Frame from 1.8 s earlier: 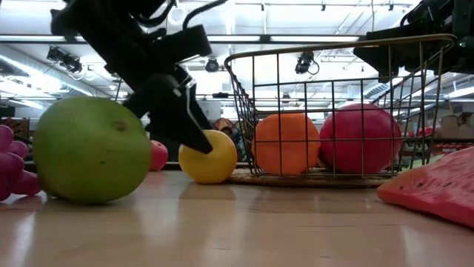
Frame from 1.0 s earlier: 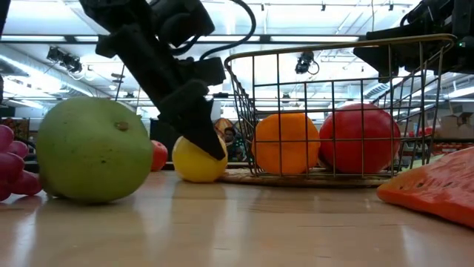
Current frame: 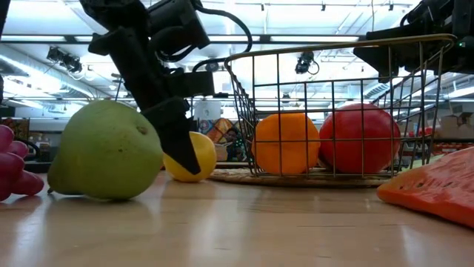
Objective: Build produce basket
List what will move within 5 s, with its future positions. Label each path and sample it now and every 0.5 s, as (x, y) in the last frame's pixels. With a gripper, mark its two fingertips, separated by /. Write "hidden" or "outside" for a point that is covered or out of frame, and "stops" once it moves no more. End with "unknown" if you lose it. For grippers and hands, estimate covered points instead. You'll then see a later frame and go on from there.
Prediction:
yellow lemon: (189, 156) (184, 156) (179, 136) (212, 63) (269, 31) (296, 41) (297, 49) (292, 54) (288, 60) (294, 48) (302, 32)
robot's left gripper: (194, 164)/(197, 174) (186, 169)/(187, 179) (180, 150)/(175, 158) (215, 79)/(214, 81) (274, 37)/(282, 35) (301, 46)/(307, 54) (308, 51)/(291, 81) (316, 49)/(283, 85) (317, 50)/(284, 82) (326, 41)/(292, 84) (333, 6)/(314, 12)

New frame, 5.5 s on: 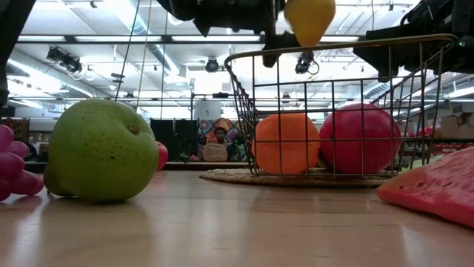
yellow lemon: (310, 16) (310, 16) (310, 16) (304, 41) (298, 70) (305, 87) (311, 91) (307, 97) (313, 90) (310, 98) (308, 107)
robot's left gripper: (321, 36)/outside (319, 37)/outside (319, 38)/outside (321, 36)/(321, 10) (302, 69)/(313, 66) (308, 101)/(316, 112) (312, 99)/(324, 105) (308, 105)/(313, 118) (316, 98)/(322, 108) (320, 97)/(324, 107) (331, 79)/(337, 90)

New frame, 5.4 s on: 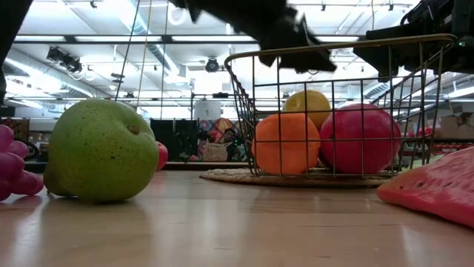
red apple: (153, 156) (153, 156) (153, 156) (153, 156) (153, 156) (153, 156) (153, 156) (153, 156) (153, 156) (162, 138) (168, 118)
robot's left gripper: (332, 54)/(337, 69) (294, 23)/(296, 37) (222, 67)/(220, 82) (192, 90)/(191, 107) (171, 124)/(168, 131) (164, 141)/(156, 147) (159, 148)/(151, 153) (157, 155)/(149, 160) (157, 155)/(149, 160) (164, 138)/(158, 141) (168, 123)/(171, 107)

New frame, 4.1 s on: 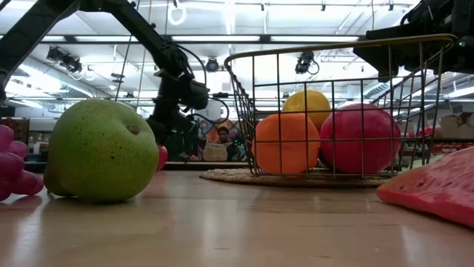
red apple: (153, 156) (164, 134) (169, 113) (142, 96) (153, 46) (191, 53) (186, 70) (200, 63) (218, 42) (220, 39) (212, 56)
robot's left gripper: (157, 154)/(148, 159) (166, 134)/(162, 135) (170, 121)/(171, 102) (150, 106)/(140, 82) (164, 58)/(148, 37) (198, 67)/(186, 50) (192, 71)/(181, 55) (203, 77)/(200, 68) (226, 21)/(216, 24) (229, 20)/(212, 46) (225, 32)/(199, 78)

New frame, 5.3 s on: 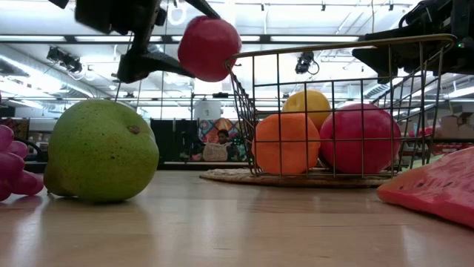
red apple: (210, 49) (199, 34) (213, 23) (227, 11) (234, 12) (229, 32) (224, 52) (222, 59) (222, 65) (262, 64) (279, 70)
robot's left gripper: (219, 20)/(198, 73) (202, 0)/(193, 63) (222, 2)/(196, 58) outside (236, 36)/outside (223, 67)/(234, 18) (220, 72)/(231, 23) (219, 76)/(226, 31) (223, 74)/(221, 50) (261, 57)/(260, 52) (308, 59)/(301, 66)

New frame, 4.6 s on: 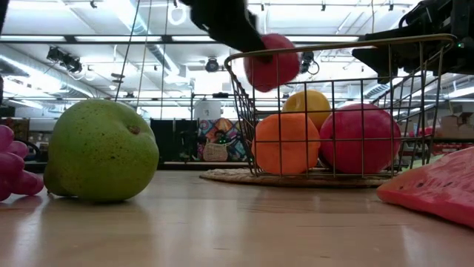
red apple: (272, 63) (281, 72) (289, 81) (300, 82) (312, 72) (320, 63) (320, 56) (321, 53) (320, 54) (324, 49) (325, 49)
wire basket: (339, 108) (333, 107) (326, 105) (325, 105) (331, 105) stops
orange fruit: (286, 143) (279, 143) (273, 144) (271, 144) (276, 144) stops
dark red pomegranate: (360, 139) (356, 139) (351, 138) (351, 138) (355, 138) stops
robot's left gripper: (274, 58)/(270, 57) (308, 66)/(299, 76) (304, 74)/(284, 91) (309, 69)/(286, 90) (317, 60)/(303, 75) (323, 53)/(314, 65) (322, 48)/(314, 59) (323, 46)/(315, 53) (318, 52)/(320, 47) (320, 48)/(326, 41) (320, 50)/(327, 39)

